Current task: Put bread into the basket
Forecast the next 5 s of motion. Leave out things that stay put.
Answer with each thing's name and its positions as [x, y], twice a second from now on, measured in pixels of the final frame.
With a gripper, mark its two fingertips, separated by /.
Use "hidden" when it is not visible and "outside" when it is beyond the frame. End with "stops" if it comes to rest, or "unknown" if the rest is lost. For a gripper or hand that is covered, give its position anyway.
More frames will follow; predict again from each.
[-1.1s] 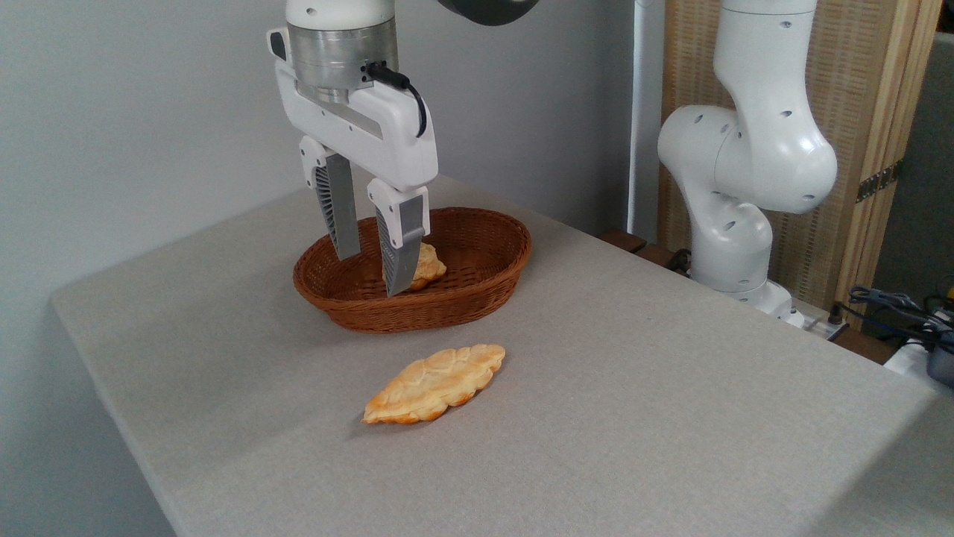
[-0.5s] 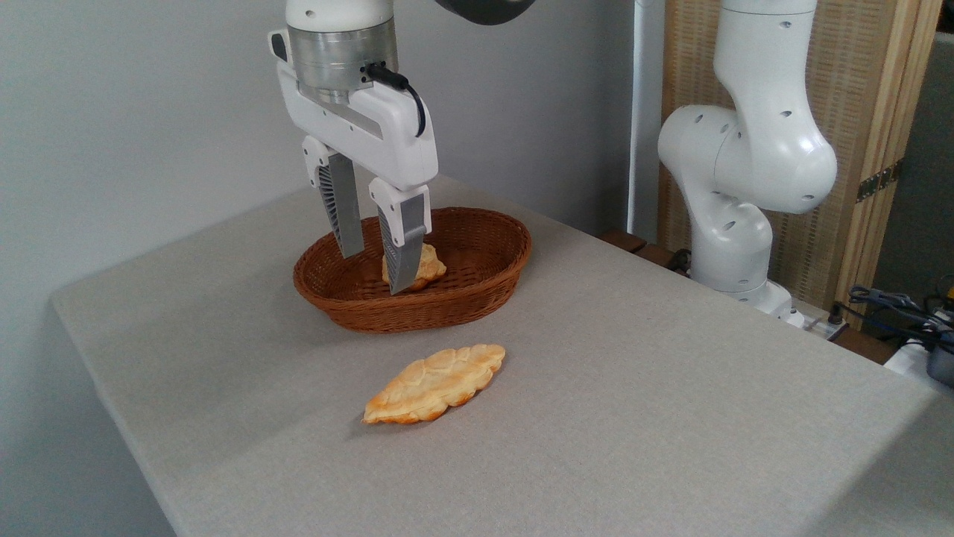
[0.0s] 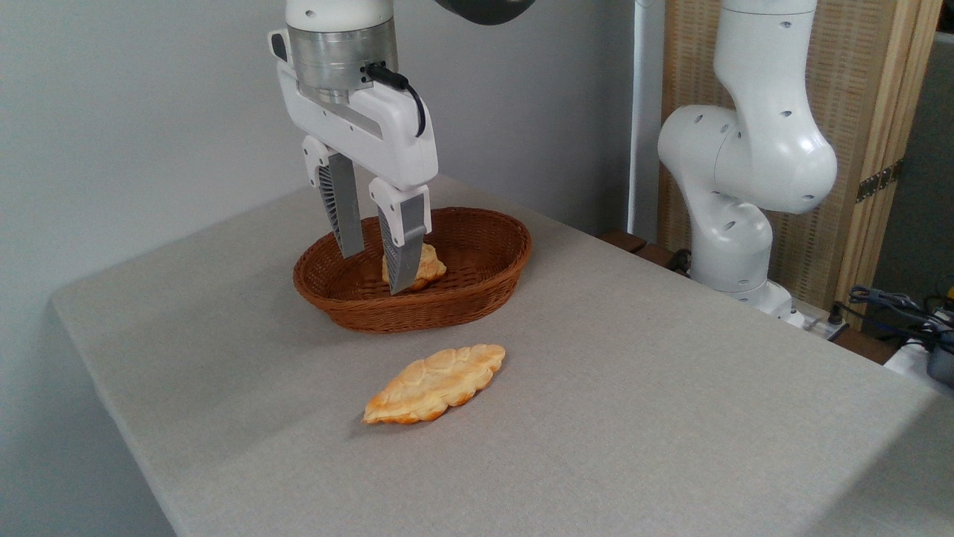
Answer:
white robot gripper with grey fingers: [352, 255]/[398, 292] [355, 255]/[401, 291] [356, 252]/[402, 288] [362, 258]/[408, 294] [370, 260]/[416, 294] [386, 288]/[432, 324] [399, 342]/[444, 375] [413, 370]/[454, 402] [408, 367]/[449, 402] stops

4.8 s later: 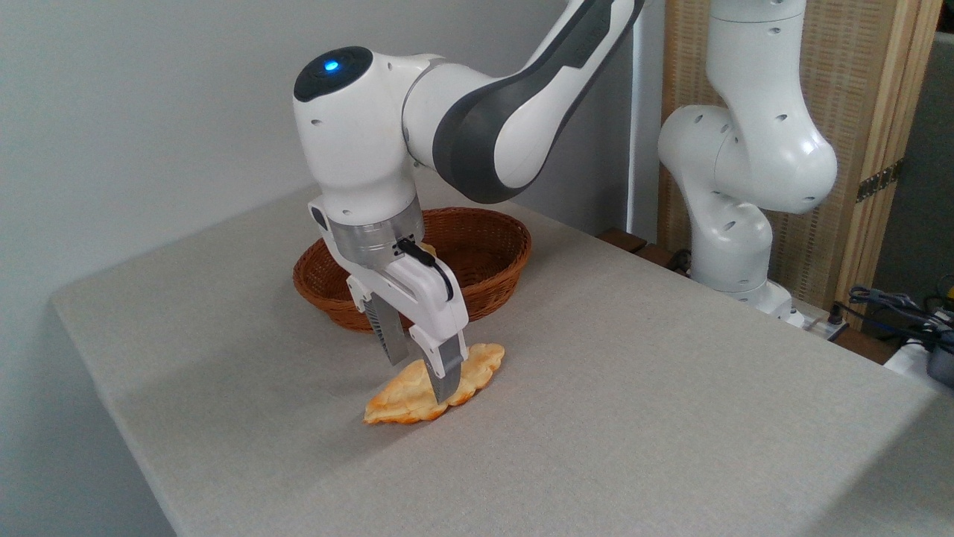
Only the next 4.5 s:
large oval golden bread: [435, 383] [435, 383] [435, 384] [433, 376] [422, 332] [411, 288] [423, 260] [437, 241] [440, 247] [446, 252]
white robot gripper with grey fingers: [398, 361]/[444, 400] [409, 371]/[447, 406] [415, 376]/[446, 407] [415, 369]/[440, 395] [405, 321]/[429, 346] [396, 274]/[417, 298] [408, 250]/[425, 270] [422, 235]/[434, 252] [410, 229]/[423, 249] [376, 206]/[404, 242]

